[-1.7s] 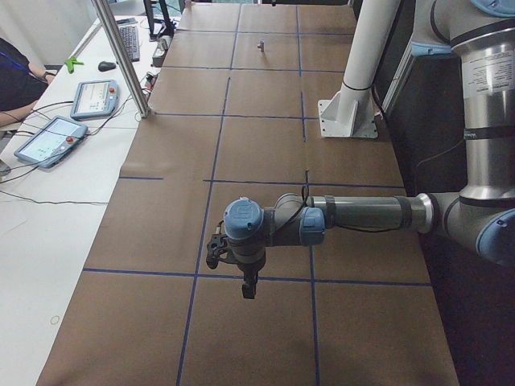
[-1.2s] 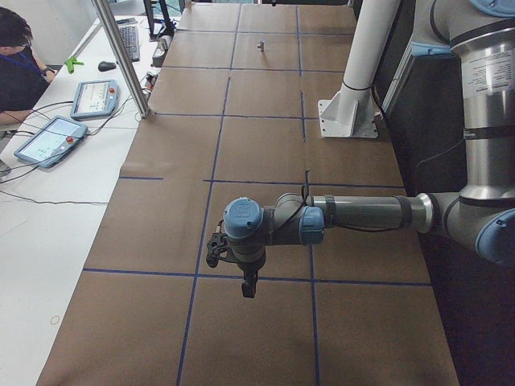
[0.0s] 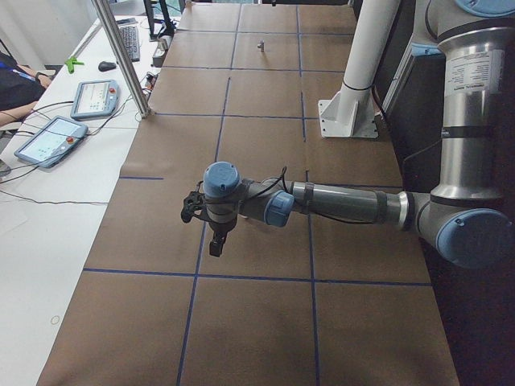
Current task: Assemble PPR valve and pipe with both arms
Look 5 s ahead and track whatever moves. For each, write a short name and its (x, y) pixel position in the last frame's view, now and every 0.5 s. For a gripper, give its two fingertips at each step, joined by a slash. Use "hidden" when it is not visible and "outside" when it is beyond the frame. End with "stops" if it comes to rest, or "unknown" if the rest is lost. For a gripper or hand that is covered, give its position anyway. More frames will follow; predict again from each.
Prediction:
white and brass PPR valve: hidden hidden (245, 209) (245, 209) (245, 209) (243, 195) (241, 171) (244, 143) (247, 116) (249, 106) (251, 107)
robot's left gripper: (219, 253)/(228, 227) (231, 221)/(235, 199) (243, 210)/(245, 191) (244, 211)/(246, 192) (245, 208)/(246, 200) (244, 201)/(245, 194) (242, 164)/(241, 158) (252, 125)/(248, 120) (250, 104)/(246, 100) (254, 105)/(250, 101) (256, 106)/(252, 102)

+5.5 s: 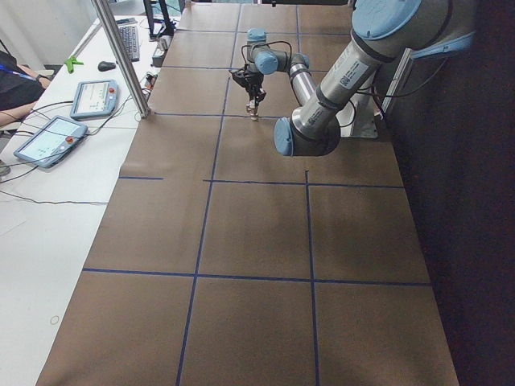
robot's left gripper: (257, 108)/(252, 104) (258, 107)/(252, 100) (260, 114)/(255, 102) (250, 145)/(253, 131) (230, 197)/(240, 180) (233, 269)/(243, 242) (240, 289)/(247, 259) stops
robot's right gripper: (278, 14)/(274, 9) (278, 14)/(274, 9) (278, 14)/(274, 9) (276, 14)/(272, 9) (272, 13)/(267, 9) (267, 17)/(263, 13) (267, 32)/(263, 27) (270, 48)/(266, 42) (270, 52)/(266, 46) stops

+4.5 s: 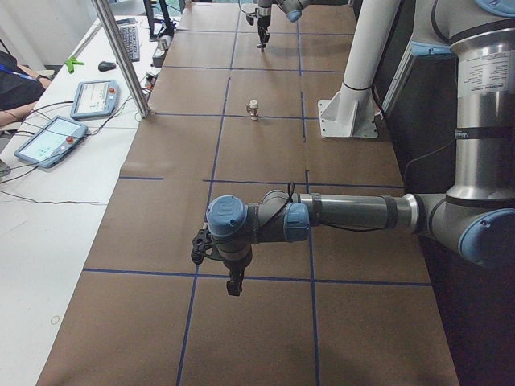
small metal pipe fitting: (261, 46) (258, 46) (254, 47) (252, 64) (251, 78) (252, 85) (253, 93) (253, 96) stops
robot's right gripper: (267, 54)/(265, 50) (266, 52)/(265, 50) (259, 53)/(258, 52) (254, 68)/(253, 66) (254, 84)/(254, 81) (253, 95)/(254, 92) (256, 99)/(256, 96) (255, 100)/(255, 97) (256, 101)/(256, 98) stops

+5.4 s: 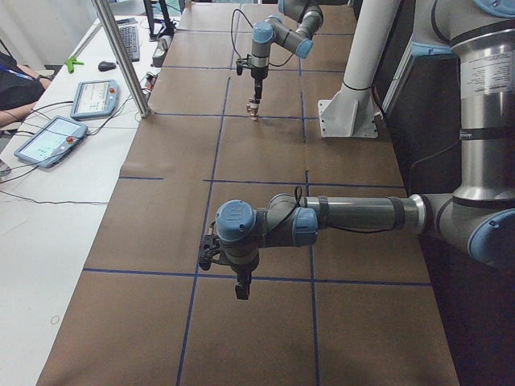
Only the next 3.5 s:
robot's left gripper: (246, 293)/(250, 263) (246, 294)/(251, 264) (245, 294)/(250, 265) (246, 297)/(251, 267) (246, 297)/(250, 267) (248, 298)/(252, 268) (256, 302)/(260, 272) (258, 304)/(261, 273)
robot's right gripper: (257, 105)/(258, 95) (256, 103)/(256, 92) (243, 86)/(243, 76) (244, 57)/(240, 50) (254, 30)/(246, 24) (274, 11)/(268, 6) (283, 9)/(278, 4) (284, 10)/(279, 5)

